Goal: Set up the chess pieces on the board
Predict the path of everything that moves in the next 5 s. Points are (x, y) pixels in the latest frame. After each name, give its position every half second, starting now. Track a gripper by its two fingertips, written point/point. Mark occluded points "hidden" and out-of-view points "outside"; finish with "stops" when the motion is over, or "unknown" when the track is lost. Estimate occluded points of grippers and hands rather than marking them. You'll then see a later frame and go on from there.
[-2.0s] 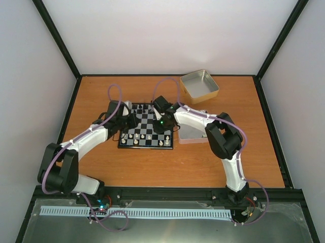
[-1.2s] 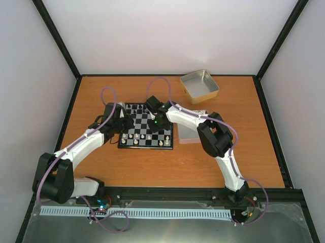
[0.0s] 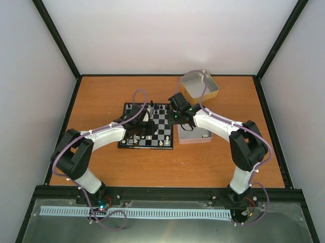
white pawn: hidden hidden hidden hidden hidden hidden hidden (162, 120) (160, 121) (159, 132) hidden
left gripper: (153, 134)/(154, 132) (154, 137)/(155, 135) (154, 137)/(155, 135) (154, 138)/(155, 134) (156, 128)/(157, 124) (161, 129)/(160, 124) (161, 126)/(161, 122) (161, 123)/(161, 120) (160, 124)/(160, 121) (159, 134)/(159, 131) (159, 136)/(160, 134)
right gripper: (169, 120)/(169, 123) (169, 120)/(170, 123) (170, 120)/(170, 123) (170, 120)/(171, 123) (173, 117)/(173, 120) (168, 120)/(169, 122) (164, 119)/(165, 122) (162, 118)/(163, 122) (165, 117)/(167, 125) (185, 114)/(185, 120) (186, 117)/(186, 122)

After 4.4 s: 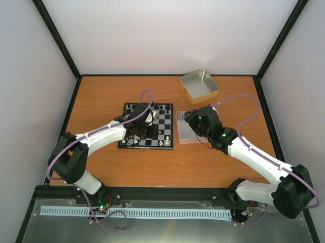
tall white chess piece: hidden hidden hidden hidden (194, 125) hidden hidden hidden (188, 125) (186, 111) (158, 128)
left gripper: (158, 134)/(159, 131) (159, 136)/(160, 133) (159, 138)/(161, 136) (159, 137)/(162, 134) (157, 131)/(159, 127) (154, 127)/(155, 123) (151, 124)/(152, 119) (151, 123)/(152, 119) (152, 123)/(152, 119) (157, 117)/(156, 113) (160, 109)/(161, 106)
right gripper: (185, 113)/(185, 119) (186, 116)/(186, 122) (187, 119)/(187, 124) (187, 119)/(187, 124) (190, 118)/(192, 124) (191, 121)/(194, 125) (192, 124)/(195, 126) (193, 124)/(195, 126) (190, 123)/(191, 126) (183, 113)/(184, 116) (165, 118)/(167, 121)

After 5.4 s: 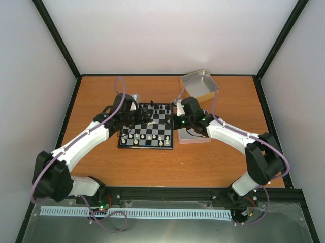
tall white chess piece: (151, 123) hidden hidden hidden hidden (155, 118) hidden hidden hidden hidden hidden
right gripper: (167, 120)/(168, 125) (171, 123)/(172, 128) (174, 125)/(174, 130) (174, 125)/(174, 130) (174, 125)/(174, 130) (174, 125)/(174, 130) (169, 125)/(170, 130) (164, 126)/(165, 131) (167, 127)/(168, 132) stops

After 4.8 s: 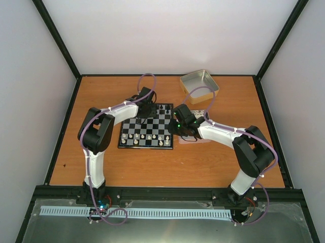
left gripper: (153, 117)/(156, 114) (152, 118)/(155, 115) (152, 119)/(154, 116) (152, 117)/(154, 114) (154, 116)/(157, 113) (154, 116)/(157, 113) (153, 117)/(156, 115) (153, 119)/(156, 116) (153, 120)/(156, 118) (156, 123)/(158, 119) (157, 123)/(159, 118)
right gripper: (168, 127)/(169, 132) (167, 126)/(168, 131) (166, 125)/(167, 130) (166, 125)/(167, 130) (166, 125)/(167, 130) (166, 125)/(167, 130) (166, 125)/(167, 130) (166, 125)/(167, 130) (166, 126)/(167, 131) (161, 126)/(164, 133) (160, 125)/(162, 132)

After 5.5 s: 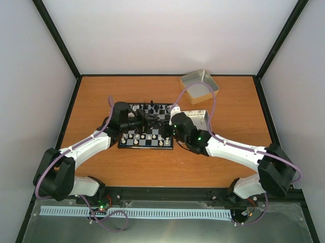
left gripper: (157, 123)/(159, 117) (156, 123)/(158, 118) (153, 125)/(158, 119) (128, 122)/(129, 118) (117, 123)/(118, 119) (115, 123)/(116, 120) stops
right gripper: (159, 124)/(160, 130) (157, 125)/(159, 130) (155, 126)/(156, 130) (148, 134)/(149, 138) (141, 139)/(142, 142) (139, 139)/(141, 142) (138, 137)/(141, 141) (137, 134)/(140, 138) (136, 134)/(140, 138) (136, 137)/(140, 140) (137, 138)/(140, 141)

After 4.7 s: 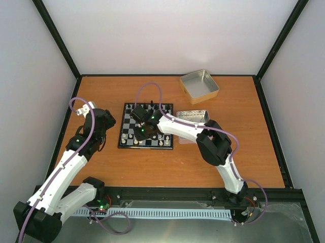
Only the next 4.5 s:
right gripper: (137, 138)/(140, 141) (137, 138)/(141, 141) (147, 129)/(150, 132) (158, 120)/(160, 124) (177, 119)/(180, 122) (193, 117)/(197, 120) (193, 116)/(196, 119) (191, 113)/(192, 116) (161, 132)/(163, 135) (148, 139)/(150, 141)

